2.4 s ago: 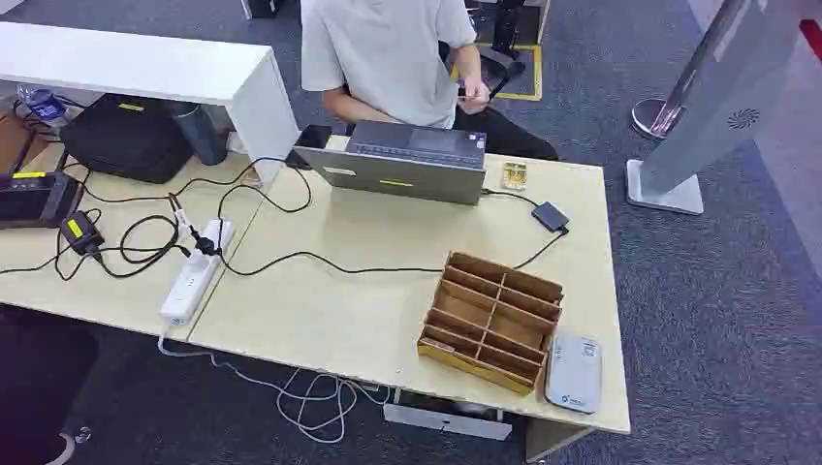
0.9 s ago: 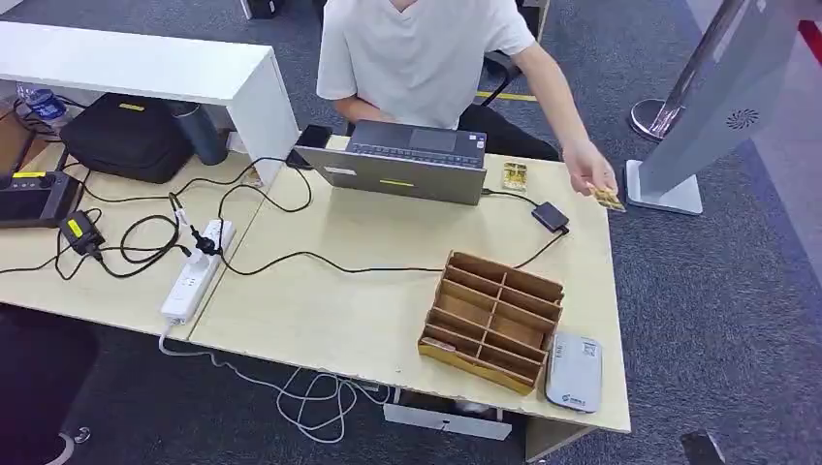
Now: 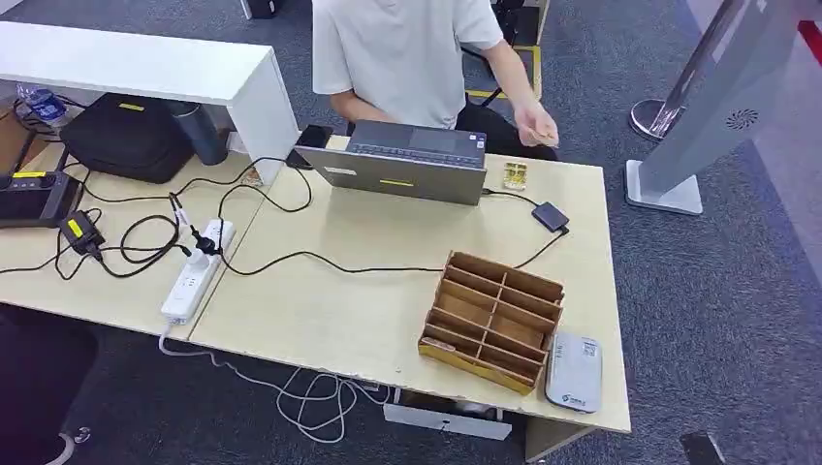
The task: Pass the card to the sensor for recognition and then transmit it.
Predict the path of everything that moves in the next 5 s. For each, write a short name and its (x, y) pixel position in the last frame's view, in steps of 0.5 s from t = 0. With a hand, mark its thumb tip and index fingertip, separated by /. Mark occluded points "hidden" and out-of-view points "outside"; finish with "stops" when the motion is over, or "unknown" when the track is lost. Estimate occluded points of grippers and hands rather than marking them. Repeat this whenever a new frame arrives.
yellow printed card: (545, 134) (473, 98) (467, 101) (484, 138) (508, 96) (573, 136) (597, 154) (608, 160) (619, 166) (612, 159) (605, 153)
human hand: (543, 134)/(555, 141) (471, 95)/(480, 104) (467, 99)/(475, 109) (481, 134)/(487, 140) (508, 93)/(518, 101) (573, 130)/(585, 140) (596, 146)/(609, 157) (605, 151)/(621, 162) (614, 155)/(633, 167) (609, 150)/(627, 162) (605, 144)/(622, 158)
robot hand: outside outside outside (737, 461)/(772, 421) (710, 297)/(752, 230) (699, 254)/(739, 178) (679, 232)/(718, 157) (657, 205)/(693, 132) (635, 179)/(669, 107) (631, 177)/(664, 105) (628, 176)/(659, 104)

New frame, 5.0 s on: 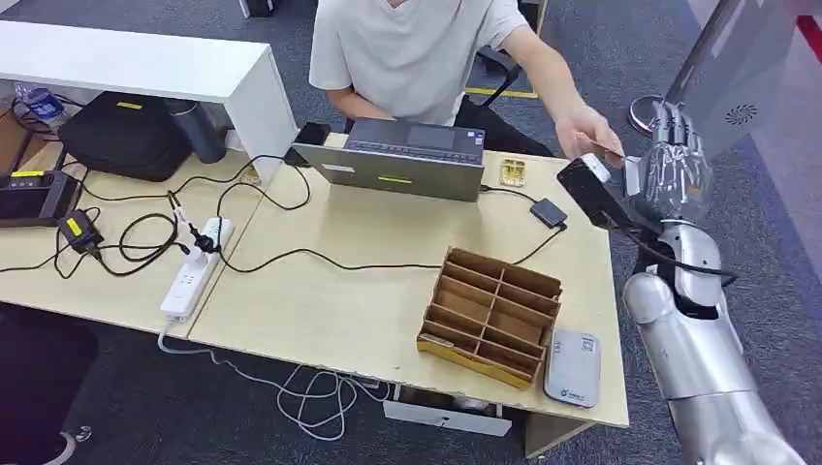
yellow printed card: (605, 153) (592, 164) (623, 157) (627, 158) (641, 186) (658, 249) (650, 304) (626, 320) (603, 337) (582, 351) (570, 357)
human hand: (605, 144)/(622, 158) (595, 161)/(611, 175) (606, 154)/(615, 161) (578, 150)/(572, 158) (460, 127)/(471, 131) outside outside outside outside outside (457, 128)/(466, 132)
robot hand: (628, 176)/(659, 104) (628, 177)/(659, 107) (624, 167)/(638, 146) (624, 164)/(641, 146) (640, 191)/(654, 175) (660, 250)/(677, 236) (652, 303)/(668, 290) (629, 320)/(641, 307) (605, 337)/(614, 324) (583, 352)/(589, 339) (569, 357)/(574, 346)

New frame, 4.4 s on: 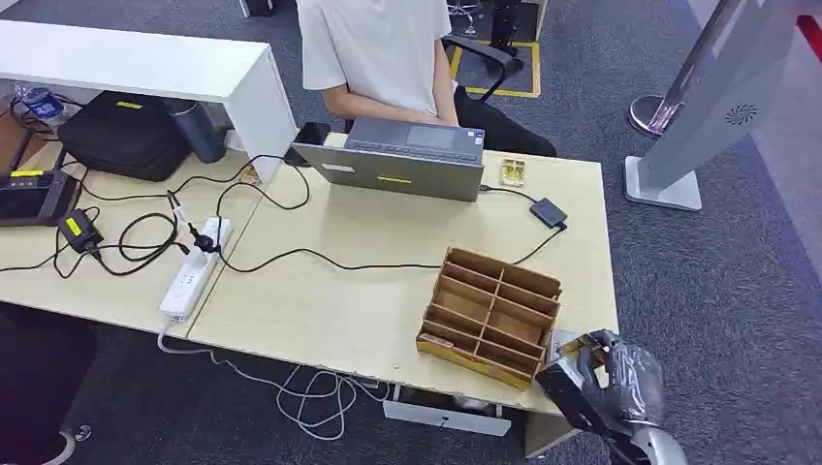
yellow printed card: (584, 349) (572, 356) (578, 325) (597, 236) (588, 160) (545, 133) (520, 150) (514, 168) stops
grey card reader: (572, 369) (569, 377) (566, 385) stops
human hand: outside outside (483, 123)/(488, 132) (554, 154)/(545, 174) (575, 150)/(567, 175) (544, 132)/(550, 147) (521, 143)/(535, 152) (506, 162)/(522, 172) (489, 149)/(503, 159) (480, 114)/(493, 121) (490, 135)/(506, 145)
robot hand: (586, 351)/(592, 338) (572, 356)/(577, 344) (577, 324)/(585, 310) (598, 235)/(608, 220) (583, 161)/(594, 144) (548, 149)/(570, 109) (530, 197)/(563, 126) (528, 285)/(567, 202) (526, 372)/(570, 297) (520, 398)/(566, 325) (517, 398)/(562, 326)

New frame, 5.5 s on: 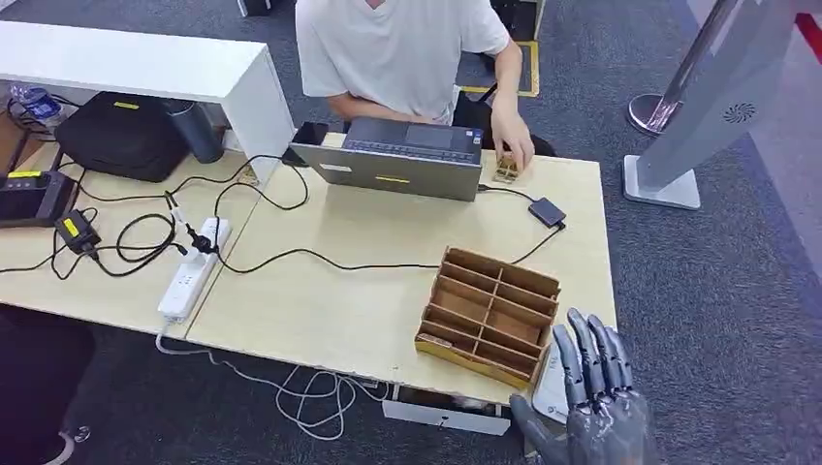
yellow printed card: (507, 163) (522, 203) (522, 311) (516, 355) hidden hidden hidden hidden hidden hidden hidden
wooden compartment organizer: (489, 317) (489, 317) (489, 317) (488, 316) (487, 309) (488, 293) stops
human hand: (500, 157)/(519, 170) (507, 198)/(537, 210) (506, 298)/(543, 322) (495, 315)/(523, 349) (484, 266)/(499, 303) (492, 229)/(507, 260) (514, 152)/(529, 163) (503, 148)/(523, 148) (511, 149)/(531, 148) (517, 150)/(538, 147) (518, 150)/(538, 146)
robot hand: (515, 398)/(559, 328) (456, 390)/(470, 318) (448, 393)/(457, 321) (450, 389)/(459, 317) (452, 385)/(463, 314) (453, 385)/(464, 312) (457, 381)/(468, 308) (475, 361)/(487, 290) (482, 365)/(497, 296) (488, 367)/(504, 301) (489, 367)/(505, 301)

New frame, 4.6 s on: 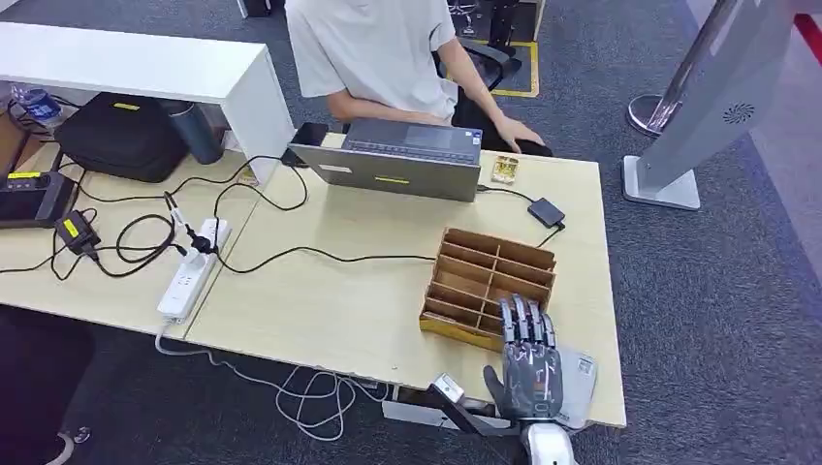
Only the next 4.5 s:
yellow printed card: hidden hidden hidden hidden hidden (504, 332) (520, 299) (538, 239) (557, 179) (568, 143)
human hand: (518, 150)/(538, 146) (518, 150)/(538, 146) (518, 150)/(538, 146) (518, 150)/(538, 146) (518, 150)/(537, 145) (519, 148)/(537, 143) (525, 141)/(539, 141) (534, 141)/(544, 148) (543, 140)/(549, 155) (548, 140)/(552, 159)
robot hand: (488, 367)/(503, 302) (489, 367)/(505, 301) (492, 355)/(505, 325) (496, 351)/(505, 325) (500, 348)/(506, 325) (507, 340)/(510, 319) (523, 305)/(529, 283) (539, 245)/(546, 223) (555, 185)/(564, 163) (565, 149)/(574, 127)

